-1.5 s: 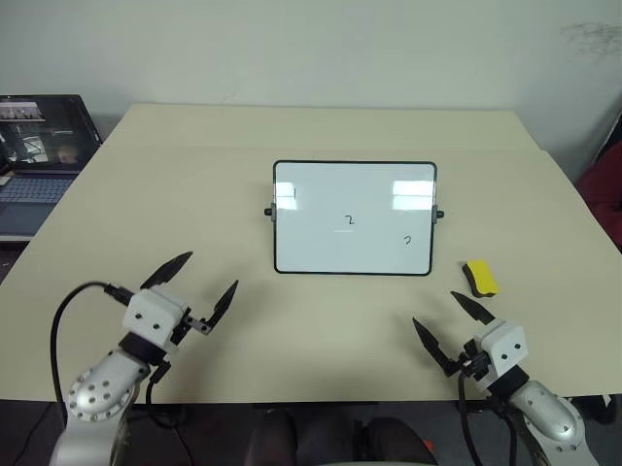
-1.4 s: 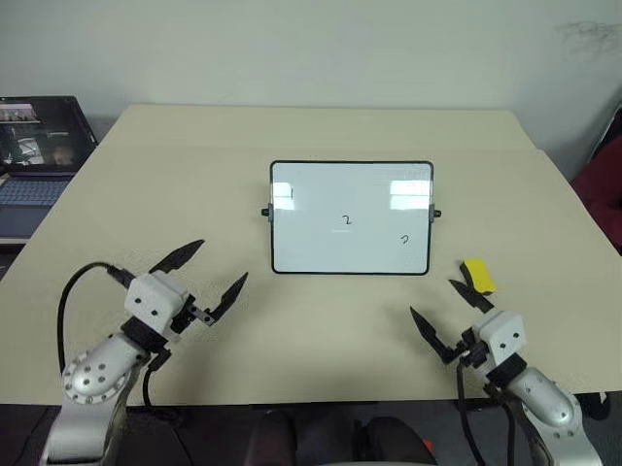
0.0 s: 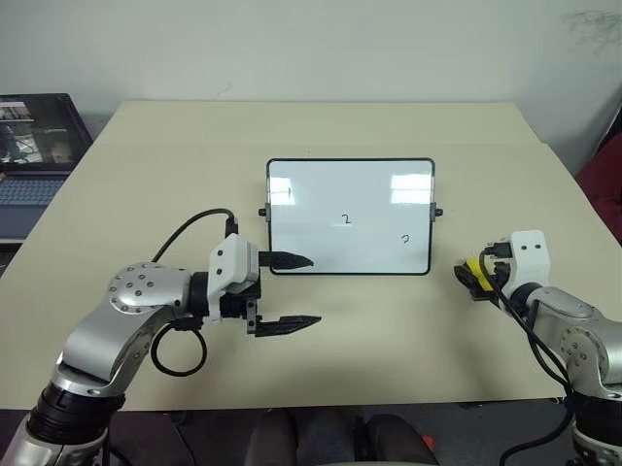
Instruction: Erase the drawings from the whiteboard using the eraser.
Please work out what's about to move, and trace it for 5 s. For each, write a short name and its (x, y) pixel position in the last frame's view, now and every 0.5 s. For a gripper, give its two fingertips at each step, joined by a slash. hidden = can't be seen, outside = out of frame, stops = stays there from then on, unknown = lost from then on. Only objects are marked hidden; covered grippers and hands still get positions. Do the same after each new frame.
yellow and black eraser: (479, 277) (479, 277) (479, 277) (479, 277) (480, 277) (456, 268) (425, 258) (392, 229) (362, 187) (308, 171) (293, 179)
left gripper: (314, 263)/(322, 317) (316, 262)/(326, 317) (313, 267)/(323, 322) (314, 269)/(323, 324) (312, 272)/(321, 326) (287, 249)/(305, 294) (256, 221)/(287, 257) (228, 203)/(266, 230) (230, 196)/(266, 222) (238, 211)/(268, 240) (232, 206)/(264, 234)
right gripper: (454, 267)/(486, 256) (457, 266)/(488, 256) (456, 264)/(486, 256) (460, 265)/(488, 258) (466, 267)/(486, 261) (443, 260)/(462, 251) (411, 251)/(432, 238) (377, 224)/(398, 208) (346, 185)/(364, 168) (296, 176)/(311, 153) (285, 185)/(300, 167)

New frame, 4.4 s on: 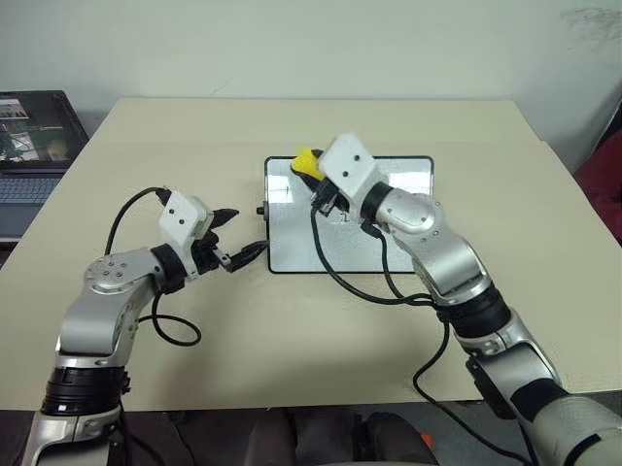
yellow and black eraser: (311, 170) (294, 178) (290, 186) (291, 217) (282, 188) (286, 194) (292, 205) (293, 189) (291, 196) (317, 180) (378, 243)
left gripper: (239, 212)/(269, 242) (231, 207)/(263, 235) (235, 201)/(267, 231) (240, 205)/(271, 235) (239, 205)/(271, 234) (241, 204)/(272, 234) (243, 205)/(275, 235) (249, 207)/(280, 236) (249, 207)/(280, 236) (249, 206)/(281, 235) (252, 212)/(283, 242)
right gripper: (298, 174)/(313, 150) (286, 183)/(301, 165) (282, 192)/(296, 176) (284, 223)/(298, 206) (275, 193)/(289, 175) (278, 200)/(292, 183) (284, 211)/(298, 193) (285, 196)/(298, 178) (283, 202)/(296, 184) (306, 183)/(322, 163) (363, 241)/(381, 224)

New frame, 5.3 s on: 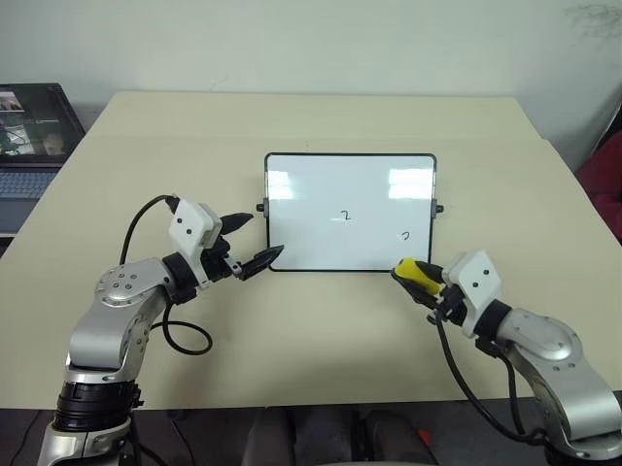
yellow and black eraser: (415, 281) (413, 256) (392, 211) (364, 211) (343, 228) (340, 207) (326, 222) (348, 258) (404, 277) (424, 266) (429, 233)
left gripper: (254, 216)/(285, 246) (268, 214)/(296, 247) (279, 212)/(302, 248) (277, 219)/(299, 256) (277, 221)/(297, 259) (273, 222)/(294, 258) (270, 224)/(292, 258) (279, 226)/(300, 262) (294, 228)/(313, 268) (311, 230)/(326, 273) (326, 233)/(337, 279)
right gripper: (397, 277)/(416, 261) (394, 254)/(412, 237) (375, 210)/(391, 191) (351, 213)/(366, 195) (333, 230)/(348, 213) (330, 210)/(346, 193) (316, 226)/(331, 208) (336, 259)/(352, 242) (388, 274)/(406, 258) (408, 262)/(427, 248) (415, 229)/(436, 216)

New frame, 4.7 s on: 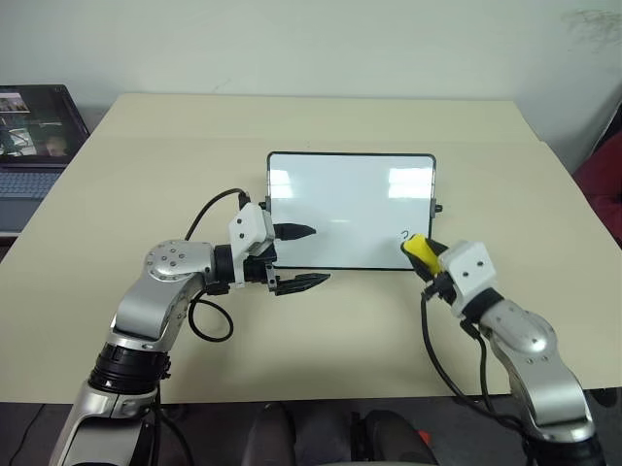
yellow and black eraser: (423, 256) (430, 225) (416, 221) (398, 235) (405, 218) (400, 228) (397, 219) (402, 189) (427, 203) (453, 220) (474, 243)
left gripper: (317, 231)/(330, 275) (328, 234)/(339, 281) (326, 237)/(337, 283) (326, 238)/(337, 283) (326, 239)/(336, 283) (326, 239)/(337, 283) (326, 239)/(337, 283) (325, 239)/(336, 283) (328, 241)/(340, 286) (331, 244)/(343, 289) (338, 245)/(349, 292)
right gripper: (407, 252)/(427, 239) (417, 221)/(437, 208) (406, 216)/(425, 206) (386, 231)/(405, 219) (391, 215)/(411, 203) (387, 224)/(407, 214) (384, 215)/(404, 204) (390, 185)/(410, 175) (415, 199)/(435, 188) (441, 216)/(462, 204) (462, 241)/(484, 229)

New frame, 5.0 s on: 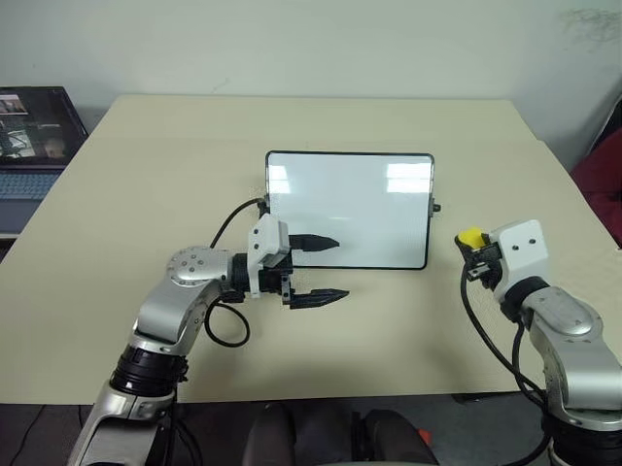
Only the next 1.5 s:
yellow and black eraser: (473, 248) (478, 263) (480, 270) (479, 272)
left gripper: (340, 244)/(350, 292) (353, 250)/(362, 301) (340, 245)/(355, 289) (292, 228)/(325, 257)
right gripper: (462, 246)/(483, 234) (467, 257)/(488, 248) (452, 266)/(484, 257) (420, 281)/(464, 269)

